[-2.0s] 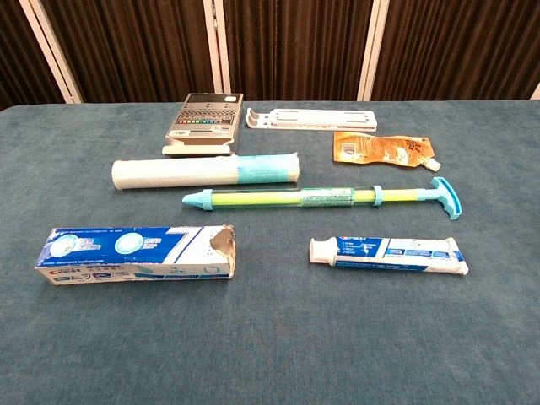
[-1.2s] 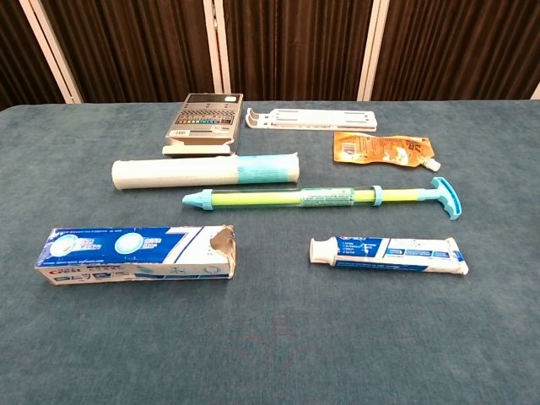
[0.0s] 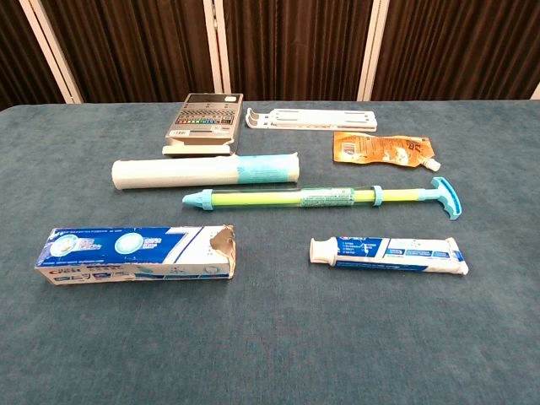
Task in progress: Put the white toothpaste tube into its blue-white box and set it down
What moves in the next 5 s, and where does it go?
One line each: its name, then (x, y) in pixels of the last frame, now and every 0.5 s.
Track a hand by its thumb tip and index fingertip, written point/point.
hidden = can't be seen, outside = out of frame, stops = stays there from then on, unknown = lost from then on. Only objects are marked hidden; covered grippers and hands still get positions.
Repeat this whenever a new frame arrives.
blue-white toothpaste box: (138, 254) (138, 254) (138, 254) (134, 252) (118, 244) (108, 251) (100, 240) (67, 92) hidden hidden hidden
left robot hand: outside (22, 265)/(46, 205) (88, 278)/(107, 223) (130, 275)/(144, 228) (111, 261)/(124, 223) (102, 268)/(114, 229) (99, 252)/(109, 216) (39, 124)/(35, 69) outside outside outside
right robot hand: outside outside outside outside outside outside outside outside outside (469, 275)/(429, 211) (415, 265)/(391, 214)

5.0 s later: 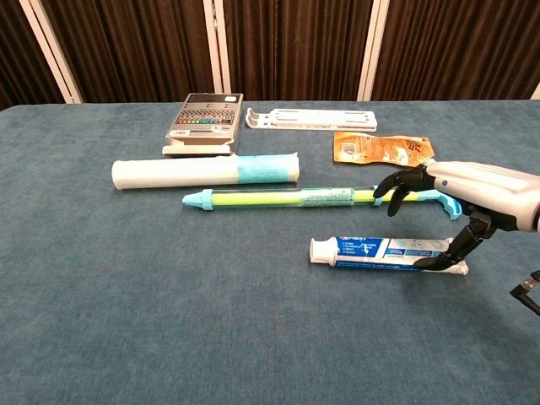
right robot hand: (415, 265)/(391, 214) (417, 274)/(398, 232) (419, 270)/(407, 235) (419, 263)/(412, 236) (422, 269)/(415, 240) (421, 269)/(406, 236) (415, 273)/(384, 222) (412, 274)/(389, 230) (414, 269)/(397, 235) (428, 272)/(411, 237) (429, 273)/(415, 244)

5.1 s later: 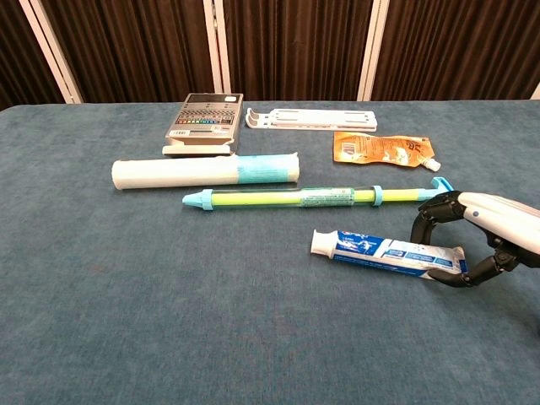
blue-white toothpaste box: hidden hidden hidden hidden (35, 64) (50, 93) (112, 101) (170, 94) (199, 84) (204, 64) (210, 55)
white toothpaste tube: (389, 254) (386, 252) (388, 237) (422, 175) (439, 28) hidden hidden hidden hidden hidden hidden
left robot hand: outside outside outside outside (24, 99)/(8, 55) (43, 126)/(29, 83) (103, 133)/(95, 90) (156, 129)/(152, 82) (183, 122)/(178, 71) (191, 102)/(185, 50) (198, 92)/(191, 39)
right robot hand: (429, 273)/(415, 245) (424, 269)/(413, 242) (424, 250)/(418, 226) (445, 191)/(442, 167) outside outside outside outside outside outside outside

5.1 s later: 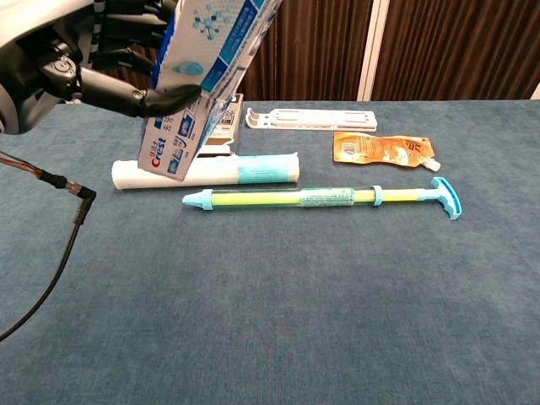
blue-white toothpaste box: (212, 52) (214, 33) (209, 27) (194, 22) (170, 20) (136, 18) (55, 17) hidden (7, 13) (89, 56) (120, 167)
left robot hand: (200, 89)/(193, 35) (206, 65)/(196, 12) (207, 49)/(192, 2) (199, 31)/(177, 0) (186, 11)/(154, 0) (183, 3)/(148, 0) outside outside outside (41, 64)/(40, 13) (113, 170)/(117, 138)

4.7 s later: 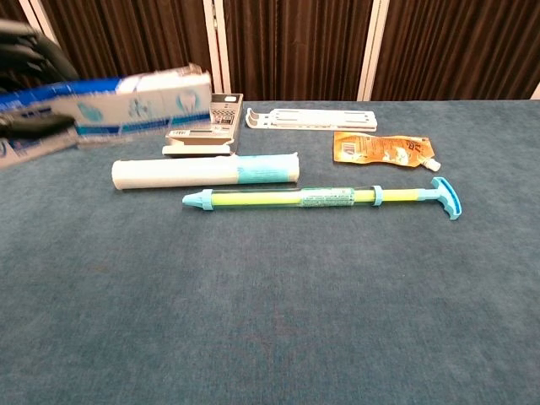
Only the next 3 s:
blue-white toothpaste box: (94, 114) (138, 202) (193, 208) (211, 201) (226, 218) (229, 221) (229, 221)
left robot hand: (73, 121)/(76, 83) (140, 203)/(145, 175) (193, 211)/(199, 184) (212, 201)/(216, 175) (227, 209)/(234, 173) (220, 201)/(234, 151) outside

